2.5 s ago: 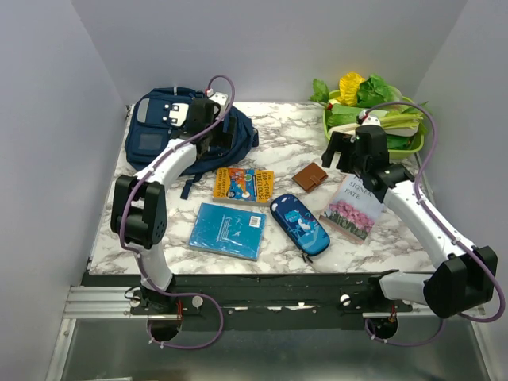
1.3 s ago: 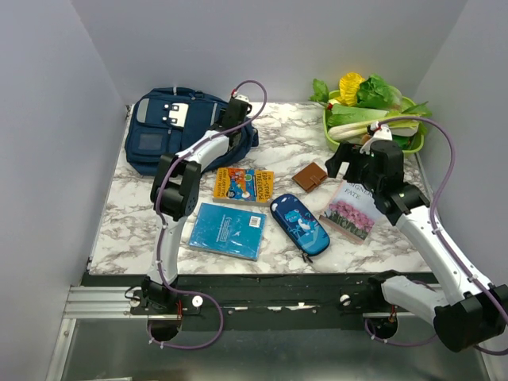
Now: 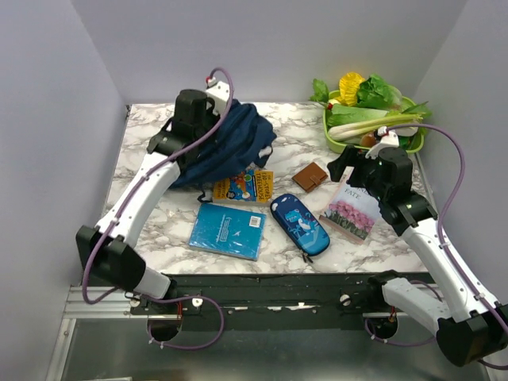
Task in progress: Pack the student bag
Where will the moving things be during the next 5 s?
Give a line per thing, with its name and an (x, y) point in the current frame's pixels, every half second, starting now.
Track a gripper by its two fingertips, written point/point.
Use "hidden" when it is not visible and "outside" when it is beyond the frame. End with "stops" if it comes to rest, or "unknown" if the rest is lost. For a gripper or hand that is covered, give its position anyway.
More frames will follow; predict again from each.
navy blue backpack: (218, 148) (209, 204) (211, 225) (211, 225) (211, 225) (211, 225) (214, 226) stops
robot's left gripper: (212, 123)/(212, 123) (213, 218)/(213, 218) (211, 238)/(212, 263) (220, 202)/(228, 228) (218, 203)/(228, 223) (218, 205)/(227, 223) (219, 205)/(226, 223) (219, 208)/(226, 223) (220, 204)/(229, 224) (225, 212)/(225, 213) (225, 212)/(225, 212)
robot's right gripper: (329, 165)/(354, 167) (318, 167)/(340, 167) (267, 197)/(286, 189) (248, 204)/(262, 200) (252, 215)/(262, 213) (249, 218)/(254, 217) (252, 216)/(253, 216) (256, 223)/(263, 222) (258, 224)/(265, 223) (262, 223)/(262, 223) (271, 225)/(271, 225)

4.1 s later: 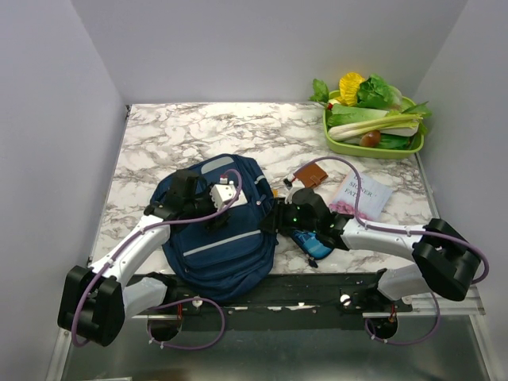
robot's left gripper: (221, 206)/(229, 223) (225, 212)/(225, 213) (225, 212)/(225, 212) (227, 214)/(227, 214) (227, 214)/(227, 214) (228, 212)/(228, 212) (232, 205)/(240, 224) (244, 207)/(247, 220) (246, 211)/(246, 211) stops
robot's right gripper: (259, 224)/(263, 224) (265, 223)/(265, 223) (265, 222)/(271, 221) (257, 219)/(263, 218) (261, 219)/(261, 219) (267, 225)/(267, 225) (258, 211)/(267, 209) (274, 219)/(282, 218) (265, 212)/(272, 210) (264, 218)/(269, 217) (265, 217)/(266, 217)

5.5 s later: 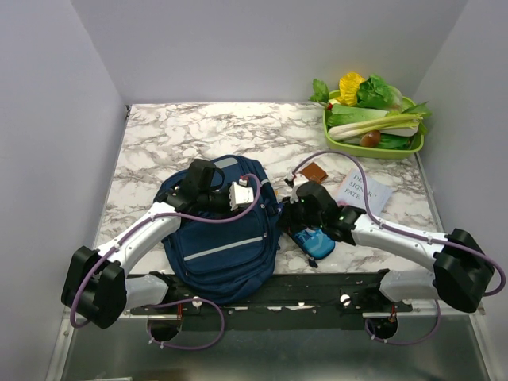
navy blue backpack: (219, 228) (219, 228) (219, 228) (219, 228) (219, 228) (218, 227) (218, 226) (218, 222) (222, 216) (225, 211) (228, 206)
robot's left gripper: (245, 211)/(245, 211) (245, 211)/(245, 211) (245, 211)/(245, 211) (245, 211)/(245, 211) (245, 210)/(245, 210) (245, 210)/(245, 210) (244, 209)/(244, 209) (244, 202)/(244, 202) (246, 192)/(246, 192) (246, 189)/(246, 189) (253, 169)/(253, 169)
robot's right gripper: (276, 224)/(277, 224) (263, 213)/(265, 212) (263, 220)/(263, 220) (272, 231)/(272, 230) (273, 233)/(281, 225) (266, 239)/(272, 230) (267, 234)/(267, 234) (269, 236)/(269, 236) (270, 239)/(270, 239) (248, 251)/(248, 251) (226, 257)/(226, 257)

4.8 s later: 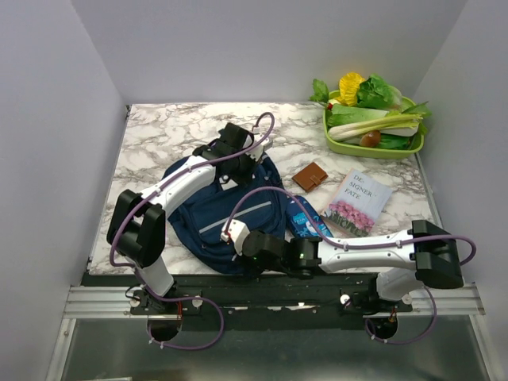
navy blue backpack: (227, 208) (230, 202) (230, 201) (230, 201) (231, 199) (232, 196) (234, 193) (234, 191) stops
robot's left gripper: (250, 180)/(250, 180) (252, 170)/(252, 170) (252, 170)/(252, 170) (253, 169)/(253, 169) (253, 168)/(253, 168) (255, 164)/(255, 164) (258, 162)/(258, 162) (246, 139)/(267, 154) (254, 184)/(264, 201) (256, 200)/(262, 220) (249, 198)/(252, 208)
robot's right gripper: (236, 259)/(236, 259) (236, 251)/(249, 235) (252, 232)/(267, 222) (261, 226)/(261, 226) (249, 234)/(249, 234) (231, 237)/(231, 237) (213, 241)/(221, 232) (252, 217)/(269, 208) (307, 188)/(325, 190) (313, 169)/(332, 176) (309, 175)/(326, 182)

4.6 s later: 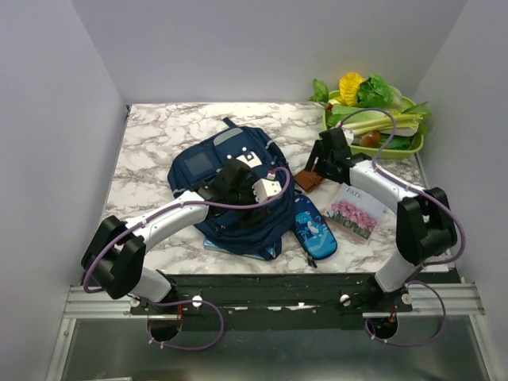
brown leather wallet: (310, 176) (309, 175) (308, 173) (312, 175) (305, 186) (279, 204) (268, 194) (259, 187) hidden hidden hidden
robot's left gripper: (253, 200)/(259, 220) (249, 199)/(252, 206) (252, 195)/(252, 196) (250, 192)/(250, 192) (249, 183)/(249, 183) (249, 183)/(250, 183) (253, 186)/(253, 186) (259, 181)/(259, 181) (257, 178)/(257, 178) (257, 169)/(269, 182) (208, 171)/(220, 183)
robot's right gripper: (309, 168)/(327, 175) (309, 173)/(326, 180) (311, 173)/(322, 179) (320, 173)/(320, 173) (323, 180)/(323, 180) (289, 199)/(289, 199) (278, 189)/(278, 189) (268, 179)/(268, 179) (257, 177)/(271, 187) (266, 198)/(277, 198) (225, 216)/(240, 210)

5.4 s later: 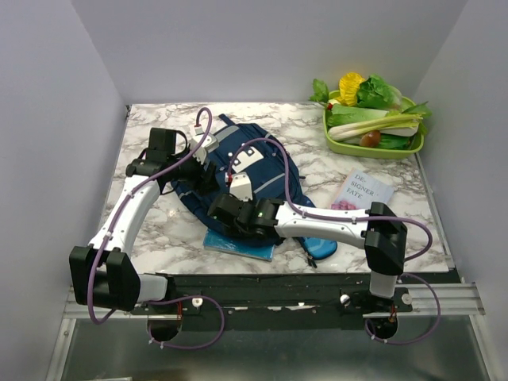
robot's left gripper: (208, 175)/(219, 187) (208, 179)/(219, 191) (208, 178)/(219, 190) (211, 184)/(221, 196) (228, 207)/(231, 223) (235, 208)/(237, 225) (239, 213)/(239, 213) (236, 213)/(236, 213) (228, 211)/(227, 227) (256, 193)/(261, 209) (271, 193)/(277, 209)
robot's right gripper: (230, 223)/(246, 219) (234, 227)/(249, 223) (236, 226)/(239, 226) (241, 226)/(241, 226) (246, 225)/(246, 225) (248, 223)/(248, 223) (253, 220)/(253, 220) (277, 207)/(277, 207) (290, 194)/(290, 194) (286, 198)/(286, 198) (284, 200)/(284, 200)

